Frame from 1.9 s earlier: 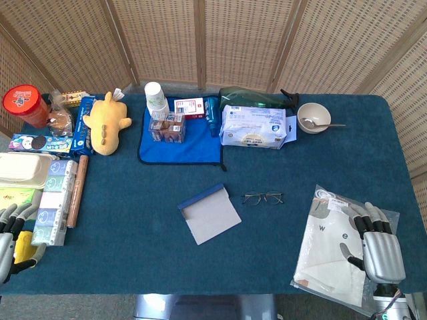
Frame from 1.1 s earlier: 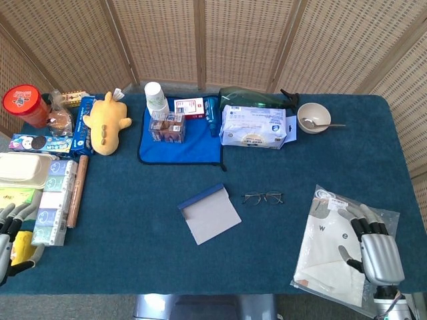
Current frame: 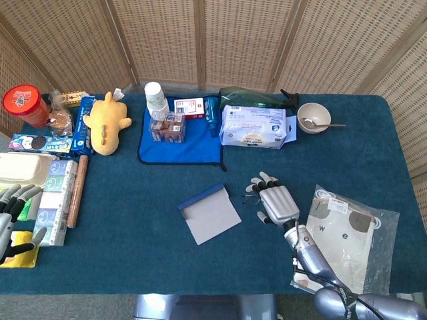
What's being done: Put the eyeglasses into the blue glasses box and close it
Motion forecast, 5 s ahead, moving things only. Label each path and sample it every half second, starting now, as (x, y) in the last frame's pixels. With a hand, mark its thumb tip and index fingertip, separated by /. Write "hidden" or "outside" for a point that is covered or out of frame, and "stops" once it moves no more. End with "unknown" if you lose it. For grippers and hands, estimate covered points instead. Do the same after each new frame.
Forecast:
thin-framed eyeglasses: (262, 198) (262, 198) (262, 198) (260, 198) (258, 199) (248, 209) (228, 219) (216, 217) stops
left robot hand: (45, 229)/(40, 189) (47, 227)/(42, 187) (45, 227)/(39, 186) (42, 227)/(34, 186) (38, 227)/(29, 186) (37, 228)/(27, 187) (35, 229)/(24, 187) (34, 229)/(22, 187) (34, 229)/(21, 186) (30, 233)/(16, 190) (27, 235)/(11, 192)
right robot hand: (259, 213)/(247, 190) (259, 206)/(250, 187) (260, 203)/(252, 191) (259, 202)/(253, 195) (257, 202)/(252, 198) (248, 210)/(243, 205) (226, 216)/(222, 205) (215, 214)/(206, 203) (212, 213)/(194, 192) (211, 214)/(189, 192) (211, 213)/(187, 192)

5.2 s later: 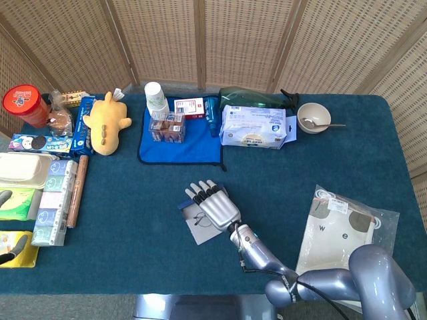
thin-framed eyeglasses: (214, 216) (211, 209) (209, 204) (208, 202) (208, 201) (209, 199) (209, 199) (209, 199) (209, 200) (204, 202) (202, 203)
right robot hand: (211, 212)/(186, 191) (209, 204)/(183, 181) (206, 199)/(181, 175) (205, 196)/(180, 173) (213, 198)/(188, 174) (218, 195)/(193, 172) (216, 193)/(192, 169) (225, 189)/(202, 165) (225, 187)/(203, 163) (216, 189)/(193, 164) (213, 190)/(190, 166)

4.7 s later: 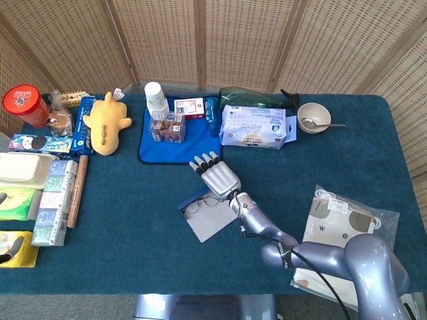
thin-framed eyeglasses: (202, 203) (202, 203) (201, 203) (201, 203) (201, 203) (202, 204) (211, 206) (220, 212) (217, 220) (214, 226) (221, 229)
blue glasses box with grey lining: (209, 211) (209, 211) (209, 211) (209, 211) (209, 211) (210, 212) (217, 215) (224, 224) (221, 233) (220, 236) (228, 242)
left robot hand: (22, 237)/(6, 195) (22, 237)/(6, 195) (21, 238)/(5, 196) (21, 239)/(4, 197) (22, 240)/(6, 198) (23, 242)/(8, 199) (28, 238)/(13, 197) (34, 237)/(21, 196) (33, 241)/(19, 198) (28, 244)/(14, 201) (32, 242)/(19, 199)
right robot hand: (213, 189)/(190, 163) (213, 191)/(190, 167) (212, 193)/(189, 169) (208, 194)/(186, 171) (205, 201)/(183, 181) (206, 207)/(187, 191) (220, 207)/(205, 189) (239, 219)/(222, 194) (230, 230)/(209, 205) (215, 238)/(196, 212) (222, 245)/(205, 217)

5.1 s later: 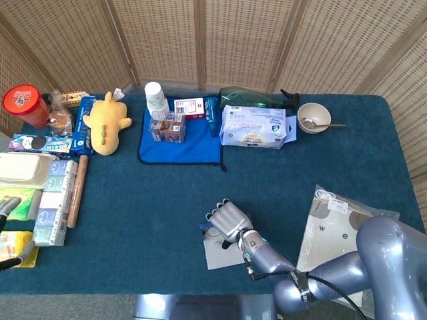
thin-framed eyeglasses: (223, 230) (233, 236) (233, 236) (238, 245) (242, 247) (244, 250) (244, 253) (242, 260) stops
blue glasses box with grey lining: (230, 243) (238, 249) (238, 249) (244, 258) (248, 262) (248, 263) (248, 267) (246, 273) stops
left robot hand: (33, 241)/(20, 199) (41, 241)/(29, 197) (36, 243)/(24, 200) (39, 243)/(27, 201) (43, 243)/(33, 199) (47, 242)/(38, 198) (49, 242)/(39, 198) (48, 243)/(38, 199) (45, 242)/(34, 198) (40, 237)/(25, 193) (31, 229)/(11, 185)
right robot hand: (224, 247)/(208, 217) (240, 253)/(223, 223) (234, 246)/(219, 216) (240, 261)/(225, 231) (248, 261)/(234, 230) (256, 265)/(244, 234) (258, 271)/(245, 238) (257, 277)/(244, 245) (256, 278)/(238, 241) (262, 275)/(233, 231) (275, 271)/(253, 239)

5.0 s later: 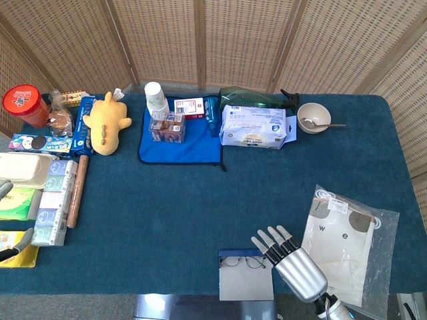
thin-framed eyeglasses: (242, 261) (242, 261) (242, 261) (242, 261) (242, 261) (242, 261) (241, 260) (240, 259) (240, 259) (238, 257) (233, 253)
blue glasses box with grey lining: (246, 275) (246, 275) (246, 275) (246, 275) (246, 275) (246, 275) (244, 273) (244, 272) (243, 269) (242, 267) (237, 262)
left robot hand: (31, 229)/(11, 185) (19, 227)/(0, 185) (9, 234)/(0, 192) (4, 240)/(0, 198) outside outside outside outside outside outside outside
right robot hand: (275, 271)/(253, 239) (279, 285)/(258, 256) (276, 297)/(260, 267) (275, 303)/(261, 265) (273, 304)/(259, 265) (271, 302)/(252, 261) (268, 300)/(250, 259) (261, 297)/(245, 263) (253, 293)/(242, 260) (252, 290)/(242, 258) (248, 282)/(237, 252)

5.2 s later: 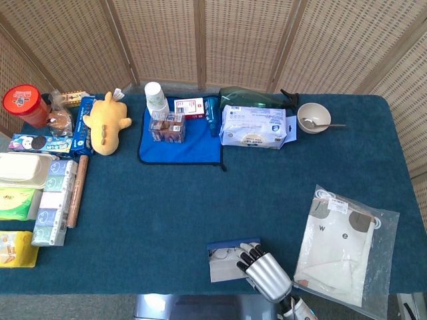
blue glasses box with grey lining: (236, 260) (231, 253) (231, 252) (230, 250) (228, 247) (228, 247) (228, 247) (227, 246) (226, 245) (231, 221) (241, 204)
right robot hand: (247, 279)/(236, 249) (239, 265)/(227, 241) (232, 256)/(215, 237) (228, 250)/(209, 229) (226, 248)/(205, 224) (229, 249)/(207, 225) (233, 253)/(212, 233) (232, 255)/(210, 236) (231, 255)/(209, 236) (235, 232)/(215, 210) (244, 214)/(227, 194)

